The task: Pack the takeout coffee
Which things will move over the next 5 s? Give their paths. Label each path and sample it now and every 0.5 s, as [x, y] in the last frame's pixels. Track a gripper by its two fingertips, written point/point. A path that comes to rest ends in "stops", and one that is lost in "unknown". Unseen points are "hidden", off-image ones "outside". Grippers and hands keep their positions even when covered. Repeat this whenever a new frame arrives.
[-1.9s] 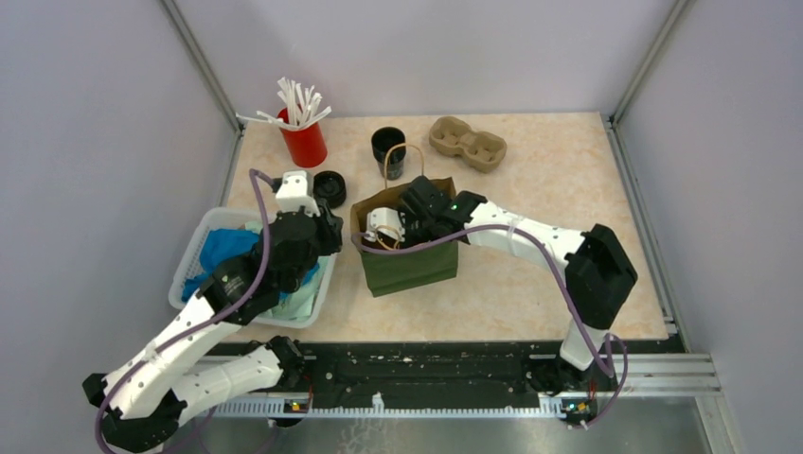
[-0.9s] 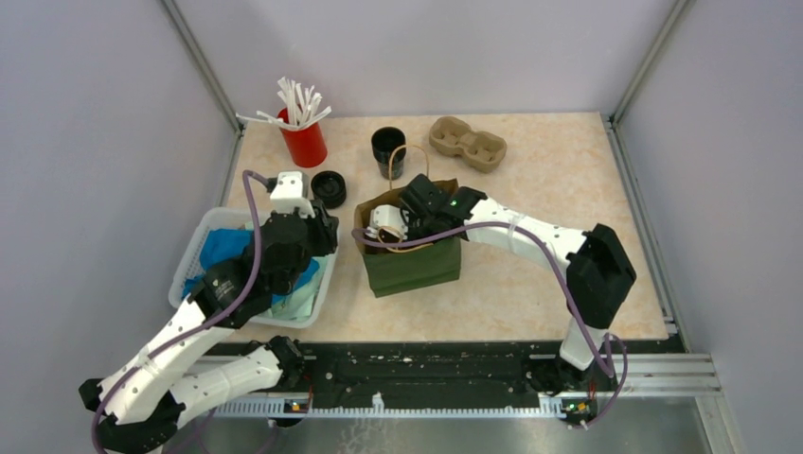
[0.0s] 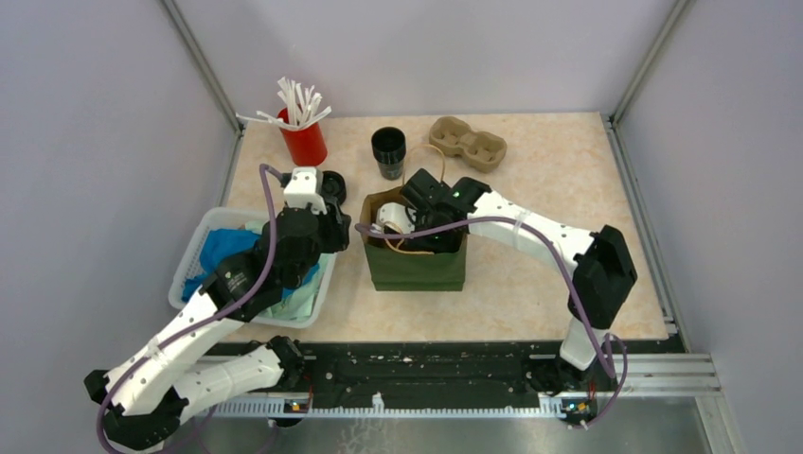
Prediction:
green paper bag: [415, 238] [414, 238] [418, 237] [418, 237] [418, 237] [420, 232] [423, 224] [425, 215] [420, 207] [420, 213] [419, 217]
black lidded coffee cup: hidden hidden hidden [438, 243] [438, 243] [439, 241] [440, 237] [441, 230] [437, 210] [440, 213] [439, 218]
brown cardboard cup carrier: hidden hidden hidden hidden hidden hidden hidden [420, 232] [414, 208] [415, 212] [415, 215]
robot's left gripper: [330, 215]/[349, 216] [334, 217]/[356, 217] [341, 210]/[371, 209] [348, 214]/[381, 213] [359, 211]/[382, 211] [368, 203]/[371, 203] [376, 195]/[376, 195] [377, 179]/[377, 179] [375, 189]/[375, 189] [372, 193]/[372, 193] [372, 195]/[372, 195]
robot's right gripper: [432, 265]/[436, 232] [426, 247]/[434, 212] [423, 224]/[442, 187] [428, 220]/[451, 186] [435, 212]/[467, 183] [433, 197]/[470, 172] [462, 209]/[495, 206] [463, 197]/[469, 197] [459, 193]/[461, 192] [463, 192]/[466, 191] [455, 203]/[456, 202]

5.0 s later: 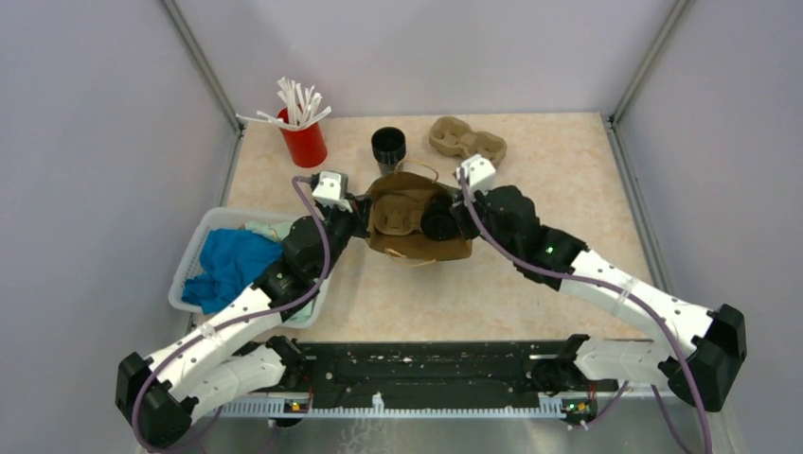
robot's left gripper: [372, 194]/[372, 194] [371, 185]/[371, 185] [374, 192]/[374, 192] [381, 202]/[381, 202] [382, 205]/[382, 205] [385, 207]/[385, 207] [388, 209]/[388, 209] stops
robot's right gripper: [453, 206]/[454, 205] [452, 191]/[452, 191] [455, 197]/[456, 197] [454, 227]/[482, 211] [411, 249]/[421, 234] [413, 222]/[428, 213] [423, 227]/[449, 216] [428, 216]/[463, 206] [424, 217]/[458, 207] stops

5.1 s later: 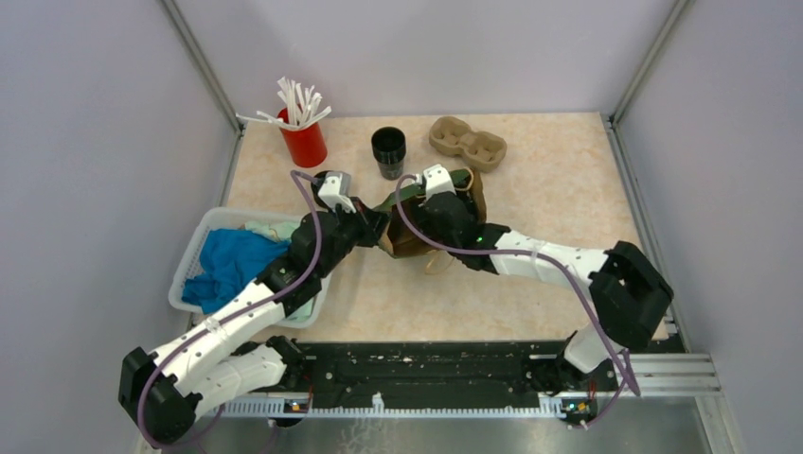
green paper bag: [433, 214] [422, 211] [410, 208] [399, 206] [395, 207] [398, 207] [405, 209] [408, 213] [407, 223] [403, 223] [400, 219]
black lidded coffee cup: hidden hidden [467, 180] [545, 148] hidden [522, 254] [514, 261] stops
brown cardboard cup carrier: hidden hidden [409, 212] [398, 217] [391, 225] [395, 225] [400, 227] [404, 232] [408, 240] stops
robot's left gripper: [389, 212]/[389, 212] [385, 206]/[385, 206] [368, 206]/[368, 206] [346, 207]/[346, 207] [354, 201]/[354, 201] [360, 202]/[360, 202] [362, 201]/[362, 201] [366, 204]/[366, 204] [362, 214]/[382, 207] [334, 174]/[375, 171] [370, 162]/[387, 161]
robot's right gripper: [427, 215]/[455, 202] [428, 216]/[459, 201] [463, 198]/[495, 179] [565, 166]/[608, 163] [512, 235]/[548, 229] [509, 257]/[542, 249] [500, 263]/[532, 255] [489, 224]/[530, 218] [444, 186]/[478, 192] [430, 208]/[467, 217] [432, 209]/[438, 212]

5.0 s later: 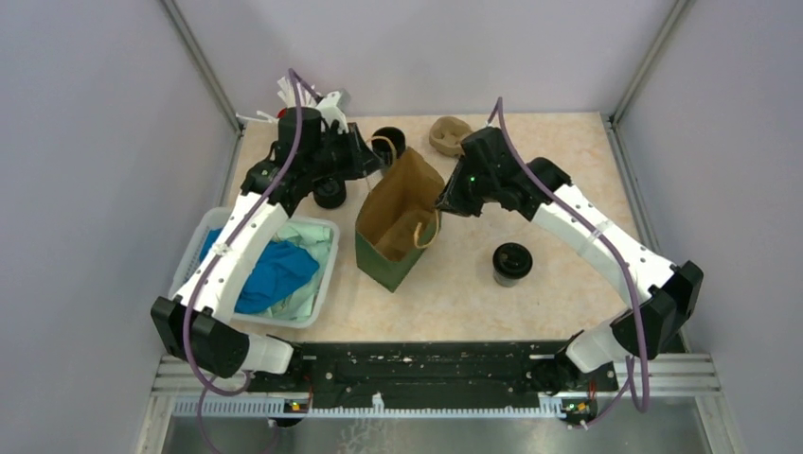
green paper bag: [400, 218] [399, 178] [372, 221] [393, 220] [395, 219] [388, 216] [385, 211] [393, 209] [392, 207] [382, 222] [378, 243]
brown cardboard cup carrier: [403, 238] [413, 193] hidden [397, 236] [396, 235] [386, 230] [377, 222] [387, 221] [390, 221] [383, 236] [376, 257]
robot's left gripper: [378, 161]/[382, 161] [364, 134]/[364, 134] [371, 216]/[388, 206] [343, 166]/[375, 163] [355, 181]/[365, 179] [368, 154]/[368, 154] [388, 156]/[388, 156] [393, 139]/[393, 139] [383, 161]/[383, 161] [366, 191]/[367, 190] [366, 194]/[367, 193]
robot's right gripper: [434, 205]/[437, 206] [442, 152]/[442, 152] [424, 189]/[455, 196] [402, 196]/[438, 199] [414, 189]/[430, 188] [416, 214]/[416, 214] [417, 229]/[417, 229] [416, 211]/[416, 211] [440, 170]/[440, 170] [427, 143]/[440, 138] [396, 224]/[431, 209]

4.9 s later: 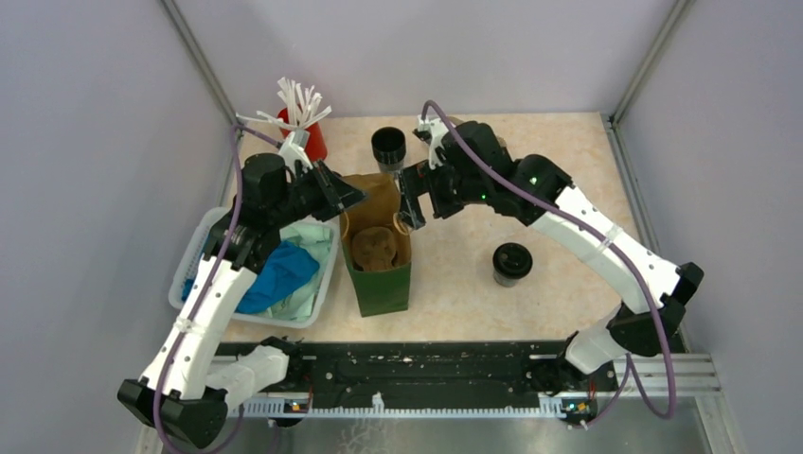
green paper bag: [378, 243] [388, 235] [415, 206] [422, 190] [420, 195] [419, 200] [415, 204] [406, 210] [408, 205] stops
brown cardboard cup carrier: [376, 257] [389, 250] [420, 217] [430, 193] [429, 192] [428, 194] [422, 198] [412, 205] [406, 207] stops
robot's left gripper: [366, 194]/[368, 193] [366, 195]/[368, 194] [383, 220]/[390, 216] [339, 181]/[374, 179] [350, 191]/[382, 192] [361, 180]/[381, 183] [368, 179]/[368, 179] [360, 193]/[360, 193] [359, 197]/[359, 197] [363, 203]/[363, 203] [364, 204]/[364, 204]
robot's right gripper: [398, 218]/[432, 201] [415, 210]/[415, 210] [425, 154]/[425, 154] [427, 161]/[427, 161] [429, 165]/[429, 165] [429, 168]/[429, 168] [424, 163]/[437, 161] [489, 162]/[526, 158] [504, 202]/[542, 201] [496, 250]/[534, 250] [494, 255]/[530, 252]

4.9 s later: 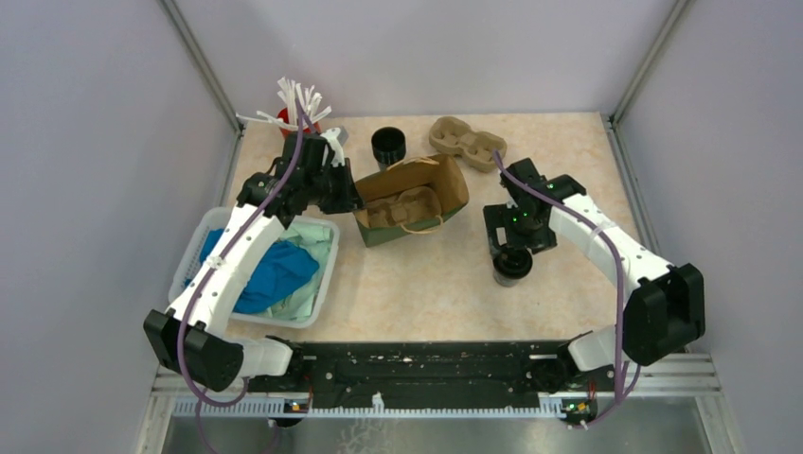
green paper bag: [410, 201] [411, 201] [412, 201] [412, 202] [415, 214] [416, 214] [416, 212] [417, 215] [420, 221] stops
black lidded coffee cup: [512, 263] [512, 263] [509, 252] [503, 223] [484, 200] [448, 223] [427, 233] hidden hidden hidden hidden
robot's left gripper: [364, 204]/[364, 204] [365, 205]/[365, 205] [366, 206]/[366, 206] [369, 214]/[369, 214] [368, 208]/[368, 208] [371, 209]/[371, 209] [373, 211]/[373, 211] [374, 222]/[374, 222] [378, 229]/[378, 229] stops
robot's right gripper: [494, 255]/[530, 252] [496, 258]/[528, 255] [500, 258]/[527, 256] [502, 228]/[529, 220] [484, 202]/[503, 178] [437, 246]/[447, 215] [419, 237]/[425, 205] [423, 243]/[421, 215] [425, 233]/[422, 206] [433, 244]/[429, 217] [439, 226]/[437, 200]

